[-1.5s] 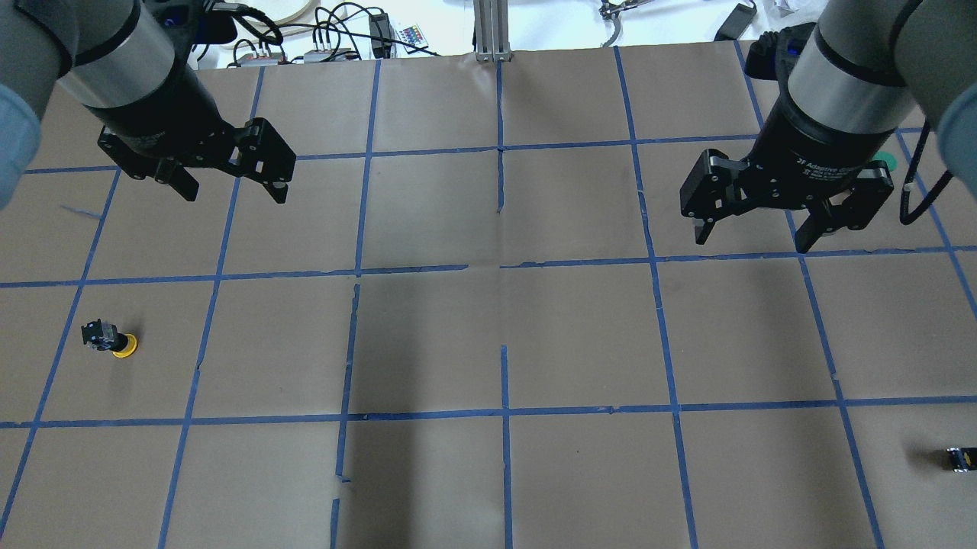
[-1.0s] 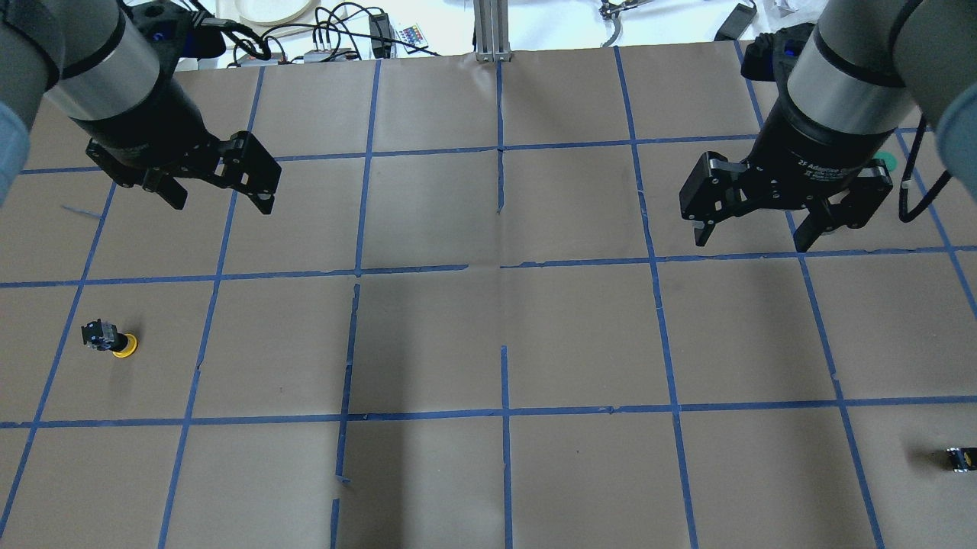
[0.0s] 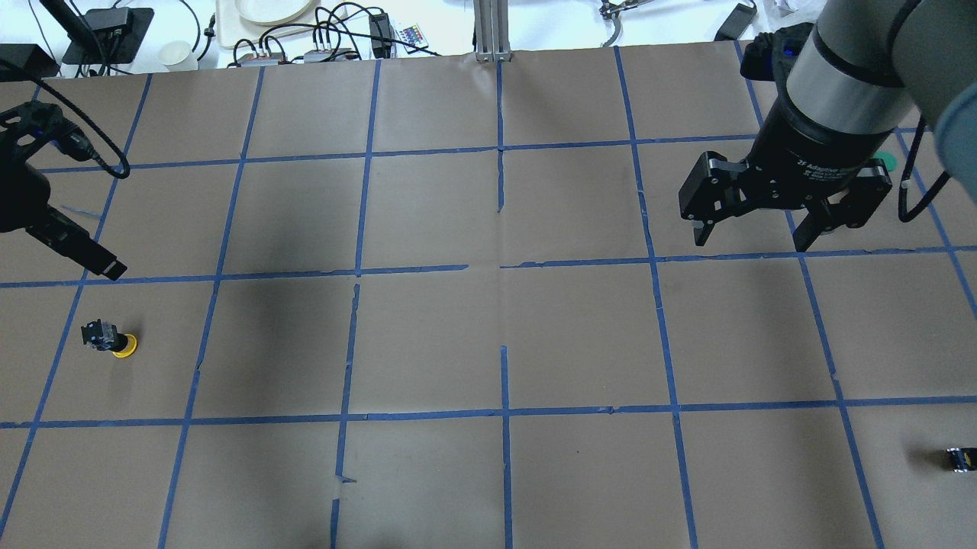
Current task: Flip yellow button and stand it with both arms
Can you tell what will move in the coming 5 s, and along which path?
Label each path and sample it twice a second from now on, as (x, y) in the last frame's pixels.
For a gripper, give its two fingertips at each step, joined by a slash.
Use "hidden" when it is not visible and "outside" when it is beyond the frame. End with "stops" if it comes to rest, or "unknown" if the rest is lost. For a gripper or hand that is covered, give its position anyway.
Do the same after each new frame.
yellow push button: (110, 339) (110, 339) (110, 339) (110, 339) (110, 339) (110, 339) (110, 338) (114, 334) (139, 325) (208, 319) (296, 300)
robot's left gripper: (76, 240)/(121, 271) (66, 266)/(90, 306) (89, 273)/(98, 317) (93, 295)/(101, 339) (88, 302)/(96, 347) (96, 314)/(103, 356) (94, 323)/(99, 352) (93, 323)/(97, 343) (123, 315)/(126, 336) (209, 317)/(210, 335) (286, 304)/(283, 311)
robot's right gripper: (702, 239)/(794, 244) (702, 239)/(794, 244) (701, 236)/(793, 241) (700, 230)/(792, 236) (699, 235)/(790, 240) (699, 241)/(789, 245) (698, 240)/(788, 245) (698, 231)/(787, 235) (696, 223)/(785, 228) (693, 225)/(782, 232) (686, 209)/(764, 249)

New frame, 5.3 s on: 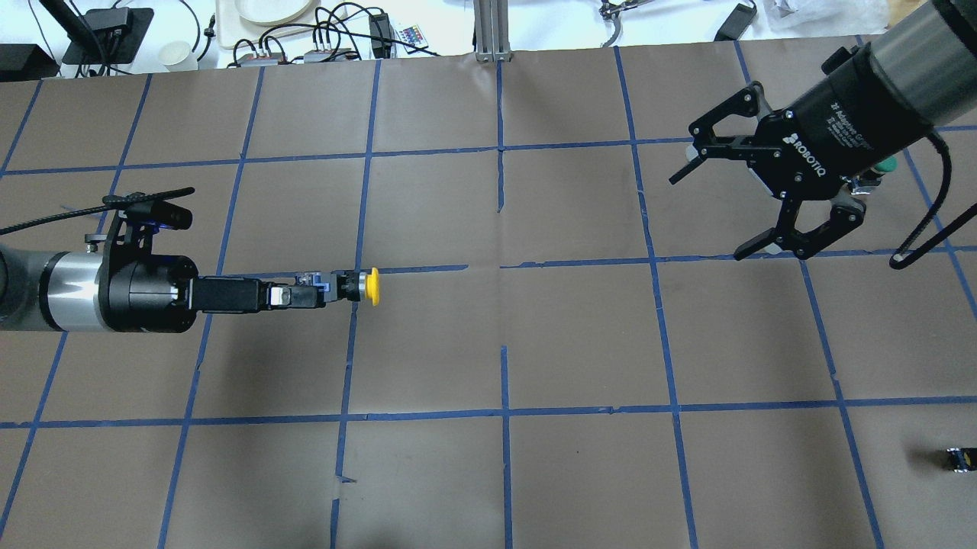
yellow push button: (337, 287) (419, 270) (456, 262) (461, 259) (463, 256) (463, 257) (464, 258) (464, 258) (464, 258) (465, 264) (466, 267)
robot's left gripper: (334, 294)/(327, 293) (423, 278)/(417, 270) (448, 285)/(442, 276) (450, 275)/(445, 266) stops
robot's right gripper: (671, 181)/(729, 252) (634, 155)/(669, 241) (612, 152)/(638, 240) (572, 188)/(598, 275) (531, 222)/(562, 311) (499, 237)/(531, 327) (489, 232)/(519, 323) (485, 220)/(513, 310) (486, 237)/(513, 326) (482, 254)/(501, 317) (481, 262)/(493, 303)

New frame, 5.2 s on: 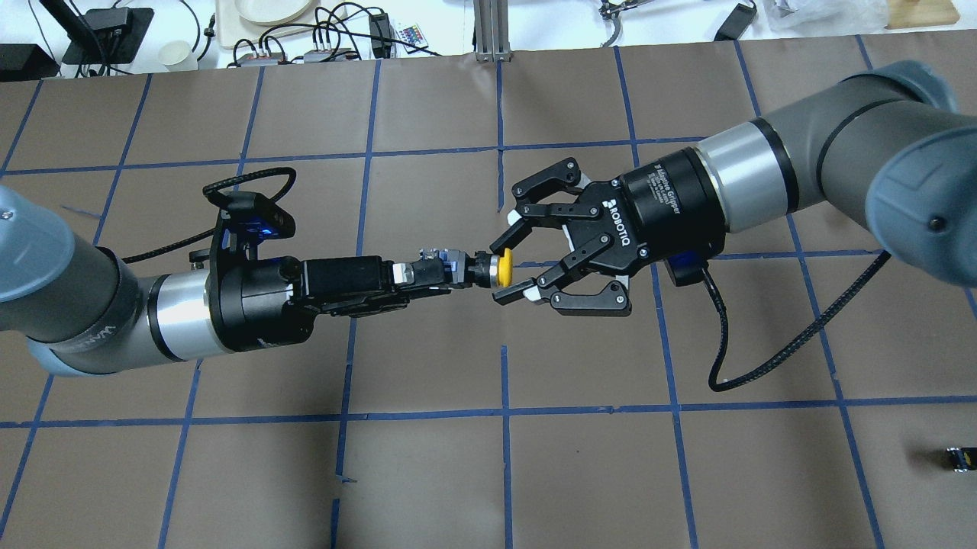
yellow push button: (466, 268) (491, 254) (575, 234) (709, 245) (840, 259) (895, 267) (915, 271) (918, 272) (920, 277) (914, 283) (917, 291)
robot's left gripper: (453, 279)/(448, 270) (441, 282)/(428, 263) (391, 239)/(369, 207) (349, 192)/(322, 148) (343, 163)/(328, 114) (403, 180)/(410, 137) (401, 238)/(445, 224) (263, 227)/(329, 236) (221, 207)/(297, 203) (214, 203)/(291, 196) (213, 211)/(290, 205)
robot's right gripper: (482, 260)/(493, 301) (488, 252)/(499, 292) (584, 219)/(598, 257) (731, 256)/(758, 284) (849, 254)/(882, 256) (906, 253)/(931, 242) (925, 273)/(944, 255) (925, 268)/(939, 248) (930, 276)/(943, 256) (919, 285)/(929, 263) (923, 293)/(933, 270)

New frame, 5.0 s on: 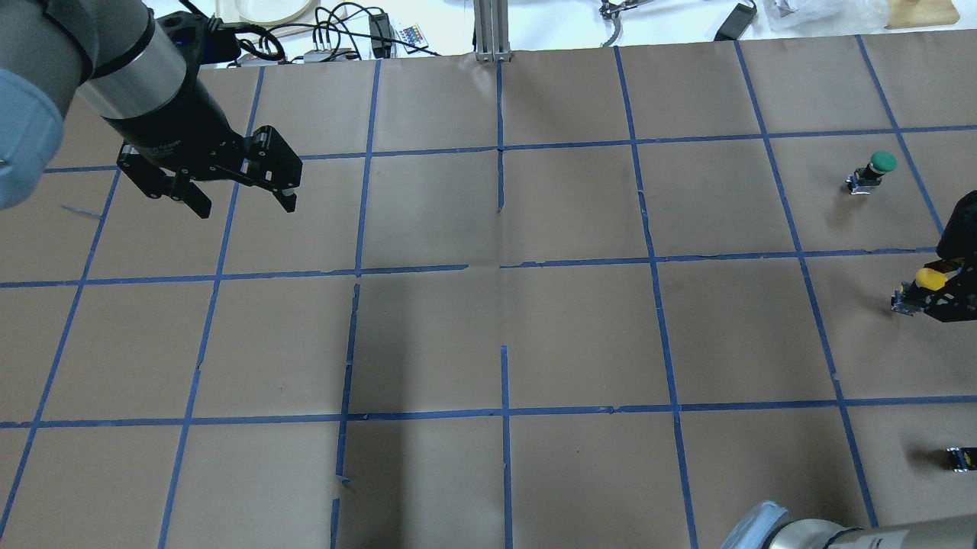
robot's right gripper: (922, 293)/(932, 270) (920, 294)/(929, 271) (919, 294)/(928, 272) (918, 295)/(927, 272) (919, 303)/(936, 261) (945, 279)/(974, 238) (938, 256)/outside (848, 219)/(930, 220) (722, 242)/(812, 253) (683, 270)/(771, 276) (690, 226)/(780, 231)

